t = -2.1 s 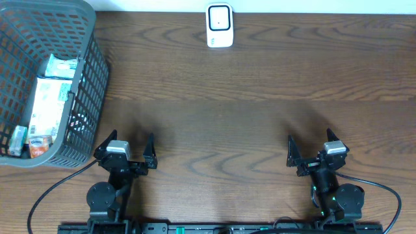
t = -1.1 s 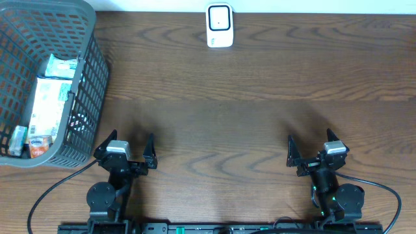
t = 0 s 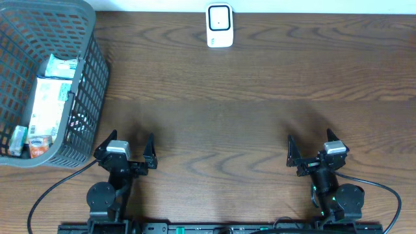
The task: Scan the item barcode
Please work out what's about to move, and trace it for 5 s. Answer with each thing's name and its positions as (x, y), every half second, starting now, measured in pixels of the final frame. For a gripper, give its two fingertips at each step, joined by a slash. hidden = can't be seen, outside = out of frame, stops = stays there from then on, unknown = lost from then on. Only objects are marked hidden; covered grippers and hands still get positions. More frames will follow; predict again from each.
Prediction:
robot's left gripper: (118, 132)/(151, 135) (118, 132)/(152, 135) (140, 131)/(167, 141) (132, 121)/(161, 141) (137, 91)/(168, 102) (82, 49)/(120, 40) outside/(17, 38) (8, 96)/(42, 81) (31, 93)/(65, 87) (46, 98)/(78, 98) (40, 100)/(71, 103)

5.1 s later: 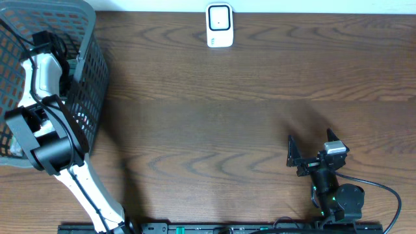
white snack bag with blue edges: (49, 107) (49, 107) (52, 101) (53, 98) (53, 98) (53, 98) (53, 98) (52, 99) (48, 98) (33, 80) (46, 50)
robot's left gripper: (41, 100)/(70, 103) (53, 103)/(55, 103) (45, 71)/(46, 70) (11, 42)/(33, 34) (22, 82)/(57, 72) (43, 87)/(74, 81) (53, 100)/(82, 94) (39, 107)/(67, 103) (46, 104)/(48, 104) (35, 85)/(37, 84) outside

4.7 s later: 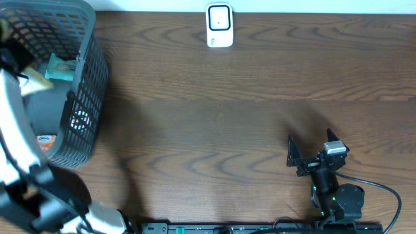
white snack bag with blue edges: (23, 68) (61, 38) (112, 18) (201, 38) (233, 70) (248, 88) stops
robot's left gripper: (12, 61)/(14, 60) outside outside (202, 40)/(203, 40) (227, 76)/(232, 75) (227, 68)/(245, 67) (87, 7)/outside outside (12, 82)/(27, 68) (34, 84)/(46, 68) (58, 85)/(68, 70)

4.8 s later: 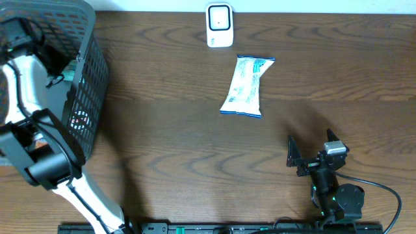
teal wipes packet: (62, 68) (62, 68) (62, 68) (62, 71) (57, 78) (53, 84) (54, 86) (55, 89) (42, 76) (18, 46) (79, 23)
robot's left gripper: (53, 78)/(64, 63) (57, 85)/(65, 70) (59, 78)/(65, 66) (58, 78)/(59, 77) (10, 62)/(10, 61) (26, 90)/(34, 70) (49, 94)/(57, 77) (50, 97)/(61, 83) (55, 96)/(57, 94) (8, 41)/(10, 37) (67, 14)/(72, 7)

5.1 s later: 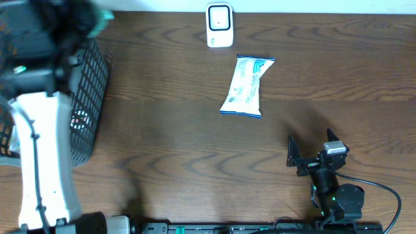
white snack bag with blue edges: (246, 86) (246, 86) (246, 86) (246, 86) (249, 88) (249, 89) (248, 88) (245, 87) (241, 83) stops
teal wipes packet: (96, 19) (188, 39) (212, 88) (212, 88) hidden hidden hidden hidden hidden (208, 87) (208, 87)
robot's left gripper: (95, 13)/(100, 7) (188, 47)/(195, 44) (197, 71)/(210, 68) (206, 64)/(212, 62) (239, 80)/(245, 80) (236, 85)/(242, 84) (244, 72)/(250, 72) (247, 85)/(252, 84) (233, 76)/(239, 75) (238, 73)/(244, 72) (245, 87)/(252, 87)

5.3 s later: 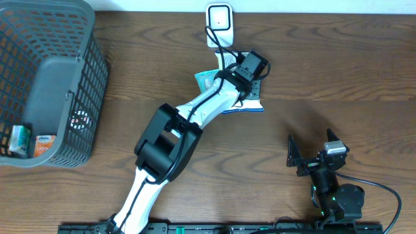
robot's left gripper: (243, 88)/(250, 89) (240, 61)/(252, 62) (140, 18)/(165, 15) (4, 64)/(27, 41) (10, 111)/(26, 88) (34, 134)/(47, 114) (40, 145)/(50, 125) (45, 149)/(53, 134) (47, 143)/(47, 142) (11, 85)/(11, 83) (103, 17)/(104, 15)

